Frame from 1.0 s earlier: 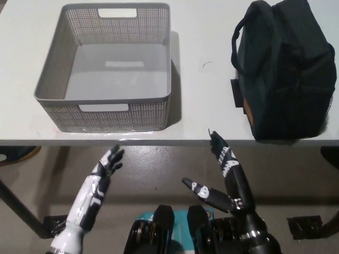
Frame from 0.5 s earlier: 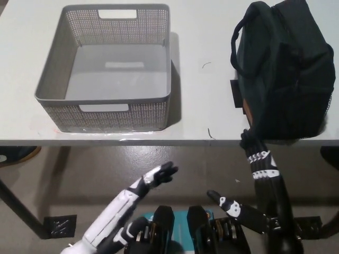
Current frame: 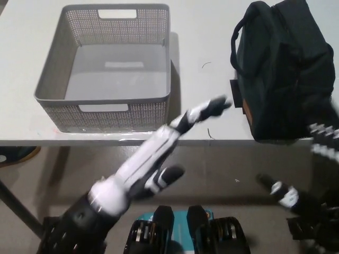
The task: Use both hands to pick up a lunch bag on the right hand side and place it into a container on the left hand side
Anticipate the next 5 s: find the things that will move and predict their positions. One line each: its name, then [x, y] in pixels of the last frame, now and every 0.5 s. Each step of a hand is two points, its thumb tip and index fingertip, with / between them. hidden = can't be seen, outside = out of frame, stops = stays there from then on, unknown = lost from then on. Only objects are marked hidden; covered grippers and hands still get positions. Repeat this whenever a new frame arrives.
black lunch bag: [285, 71] [285, 71] [285, 71] [285, 71] [285, 71] [283, 70] [275, 65] [296, 71] [299, 67] [289, 28] [281, 7]
left robot hand: [183, 169]/[225, 97] [261, 54]/[283, 17] [227, 26]/[248, 15] [217, 24]/[236, 27] [236, 36]/[245, 47] [227, 43]/[238, 56] [245, 40]/[248, 52] [278, 48]/[275, 54] [280, 43]/[281, 50] [261, 0]/[262, 0] outside
right robot hand: [258, 177]/[313, 98] outside outside outside [332, 40]/[338, 50] [323, 30]/[327, 48] [310, 21]/[315, 41] [337, 25]/[338, 48] [337, 23]/[338, 43] outside outside

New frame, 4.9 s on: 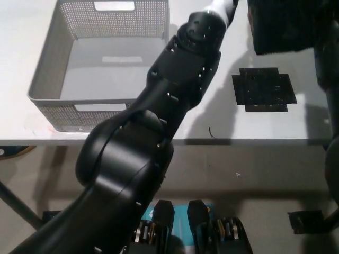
black lunch bag: [287, 8] [258, 4] [203, 3] [139, 10] [93, 29] [93, 44] [121, 48] [105, 48] [103, 49] [106, 50] [106, 51]
left robot hand: outside outside outside outside outside [61, 0]/[66, 0] [39, 32]/[31, 23] [9, 66]/[4, 50] [29, 87]/[28, 61] [69, 130]/[81, 87] [88, 180]/[119, 130]
right robot hand: outside outside outside outside [89, 1]/[109, 0] [97, 31]/[112, 2] [161, 22]/[180, 1] [206, 27]/[235, 0] [216, 56]/[246, 6] [218, 118]/[250, 51] [226, 202]/[258, 132]

